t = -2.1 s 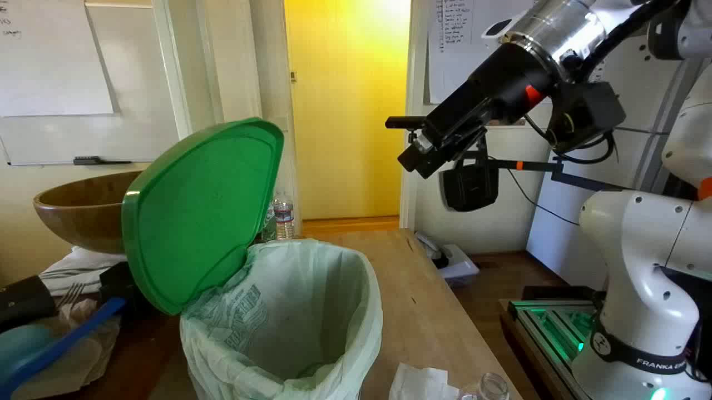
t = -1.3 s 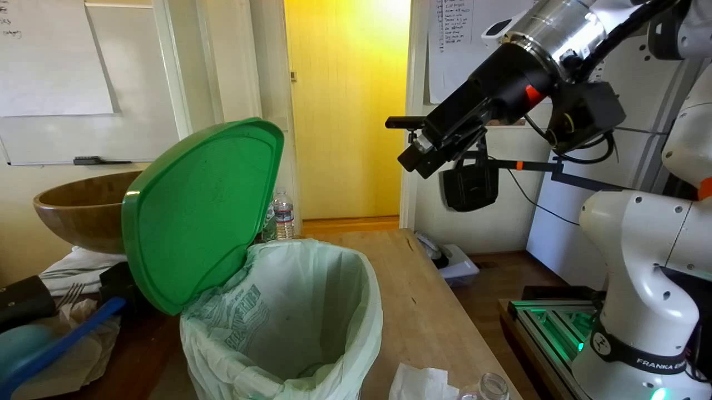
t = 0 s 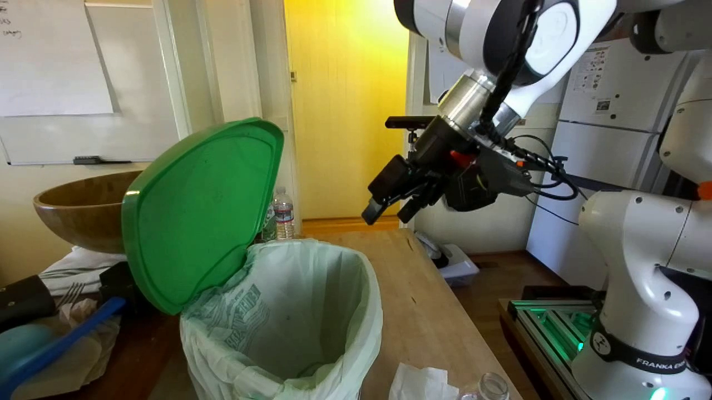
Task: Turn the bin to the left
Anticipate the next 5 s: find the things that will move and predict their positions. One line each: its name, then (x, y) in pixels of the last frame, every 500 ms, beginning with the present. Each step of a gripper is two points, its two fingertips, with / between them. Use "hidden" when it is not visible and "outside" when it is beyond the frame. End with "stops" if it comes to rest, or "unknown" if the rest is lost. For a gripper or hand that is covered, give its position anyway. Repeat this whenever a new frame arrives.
white bin with green lid: (260, 282) (260, 282) (260, 282) (260, 282) (260, 282) (259, 282) (258, 282) (284, 281) (319, 279) (354, 278) (363, 274)
gripper: (398, 218)/(366, 218) (409, 234)/(378, 244) (404, 237)/(372, 245) (396, 249)/(364, 256) (395, 261)/(364, 271) (385, 267)/(354, 277) (373, 279)/(352, 286) (362, 281)/(355, 285) (360, 274)/(354, 276) (369, 253)/(364, 256) (356, 244)/(353, 248)

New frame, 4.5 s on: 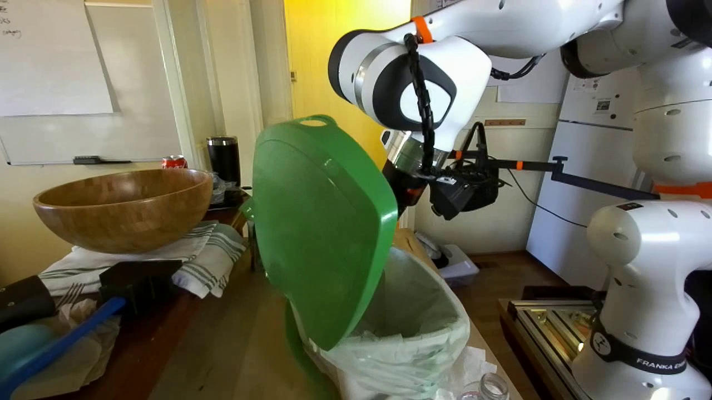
white bin with green lid: (356, 278) (363, 274) (370, 270) (376, 266) (378, 263) (385, 264) (394, 263) (400, 263) (399, 266) (399, 271) (399, 273)
gripper: (368, 252)/(364, 255) (355, 244)/(352, 248) (354, 251)/(352, 256) (356, 249)/(355, 254) (352, 249)/(351, 254) (352, 252)/(351, 257) (349, 254)/(350, 259) (345, 255)/(347, 260) (340, 258)/(342, 264) (332, 261)/(335, 267) (329, 263)/(332, 270)

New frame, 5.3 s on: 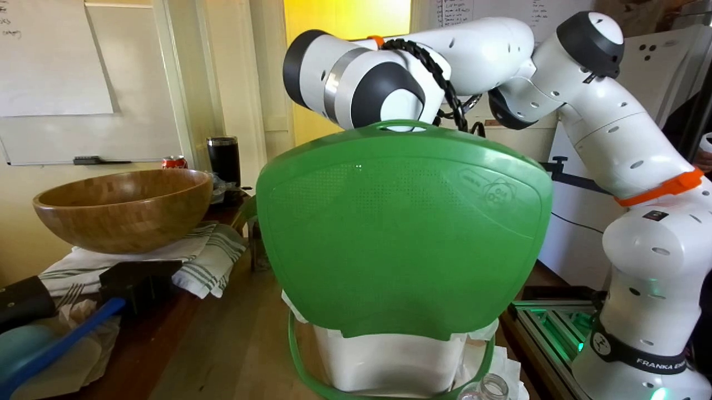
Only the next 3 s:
gripper: (331, 263)/(333, 269) (337, 262)/(344, 280) (339, 250)/(355, 283) (337, 222)/(353, 254) (348, 204)/(362, 233) (367, 189)/(379, 214) (390, 174)/(399, 196)

